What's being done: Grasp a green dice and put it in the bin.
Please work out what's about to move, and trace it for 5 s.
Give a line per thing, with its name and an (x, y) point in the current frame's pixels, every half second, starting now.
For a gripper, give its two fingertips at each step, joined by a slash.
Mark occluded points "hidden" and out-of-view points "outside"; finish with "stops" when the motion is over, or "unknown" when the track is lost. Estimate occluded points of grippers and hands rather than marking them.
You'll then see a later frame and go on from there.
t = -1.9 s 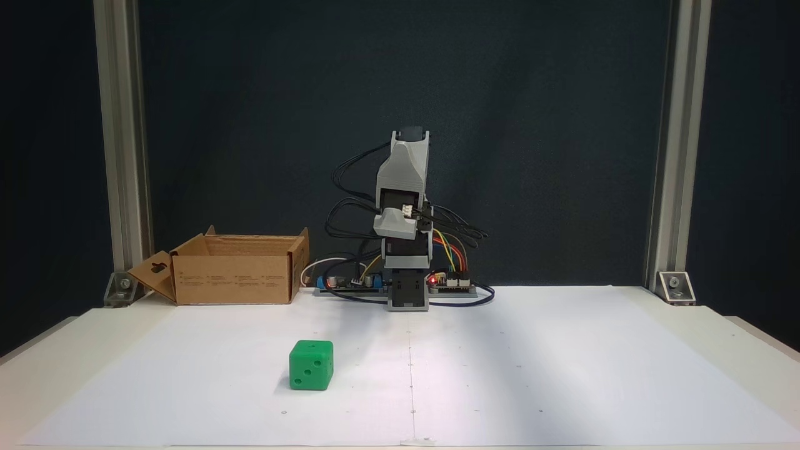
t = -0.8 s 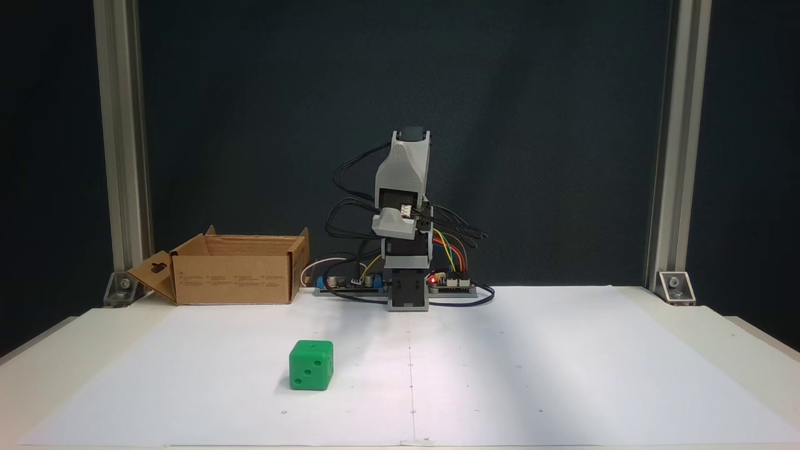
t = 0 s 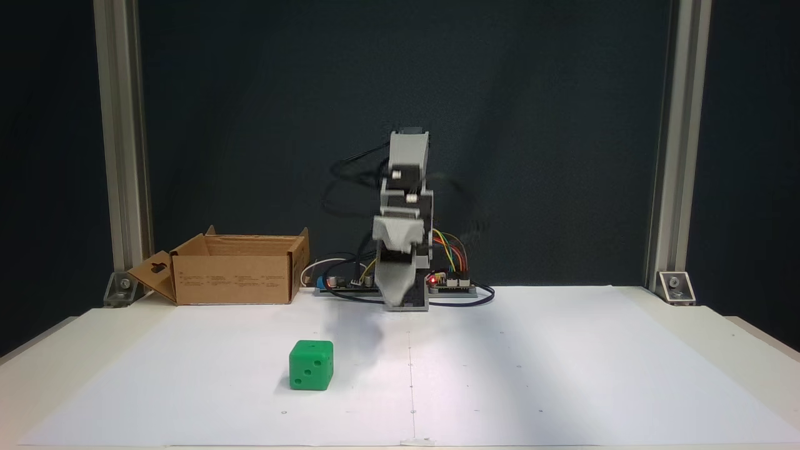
gripper: (400, 252)/(399, 292) (395, 213)/(397, 242) (377, 232)/(381, 231) (344, 241)/(354, 235) (335, 256)/(345, 247) (322, 293)/(336, 275) (305, 302)/(327, 287) (311, 328)/(332, 306) (304, 338)/(326, 316) (300, 345)/(322, 321) (303, 368)/(325, 338)

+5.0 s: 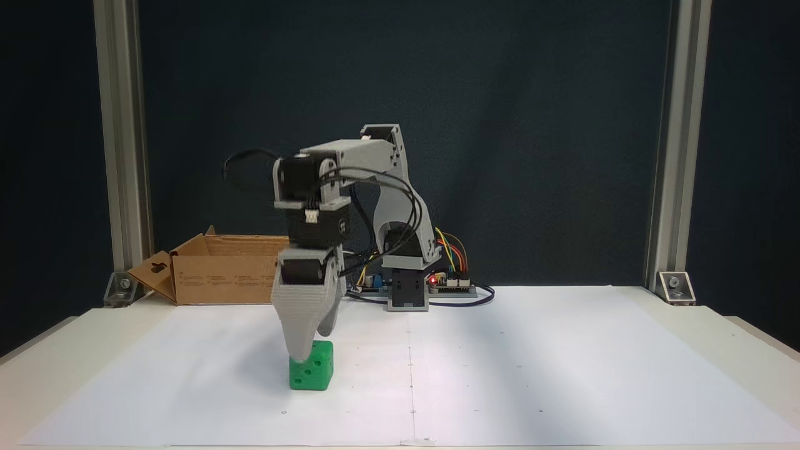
green dice: (311, 365) (311, 365) (311, 365) (306, 365) (308, 284) (297, 226) (274, 221) (251, 215) (241, 212) hidden hidden
gripper: (303, 368)/(325, 338) (309, 394)/(329, 357) (307, 394)/(323, 367) (303, 390)/(315, 373) (297, 293)/(310, 289) (279, 206)/(296, 212) (221, 169)/(242, 179) (217, 208)/(236, 214) (222, 213)/(243, 218) (194, 203)/(234, 215) (182, 104)/(211, 138)

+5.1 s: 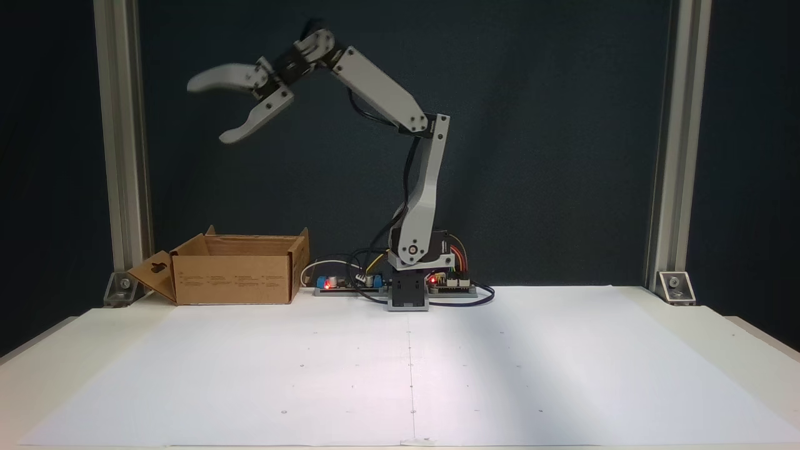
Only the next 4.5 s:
gripper: (182, 88)/(212, 126) (292, 70)/(319, 123) (356, 194)/(374, 228) (390, 140)/(400, 192) (388, 134)/(397, 192) (386, 141)/(395, 199) (375, 177)/(383, 234) (379, 165)/(385, 221) (399, 157)/(406, 210) (402, 168)/(409, 221)

